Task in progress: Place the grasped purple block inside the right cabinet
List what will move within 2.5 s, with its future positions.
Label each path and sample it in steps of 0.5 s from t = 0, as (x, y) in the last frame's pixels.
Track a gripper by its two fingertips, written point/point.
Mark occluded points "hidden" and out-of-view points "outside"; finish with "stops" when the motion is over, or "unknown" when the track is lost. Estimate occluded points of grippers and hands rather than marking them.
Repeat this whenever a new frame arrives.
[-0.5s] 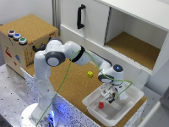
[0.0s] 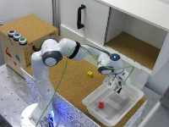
gripper: (123, 82)/(120, 80) (130, 61)/(126, 60) (131, 52)/(127, 51) (134, 52)/(130, 51) (136, 51)/(127, 48) (129, 55)/(119, 52)

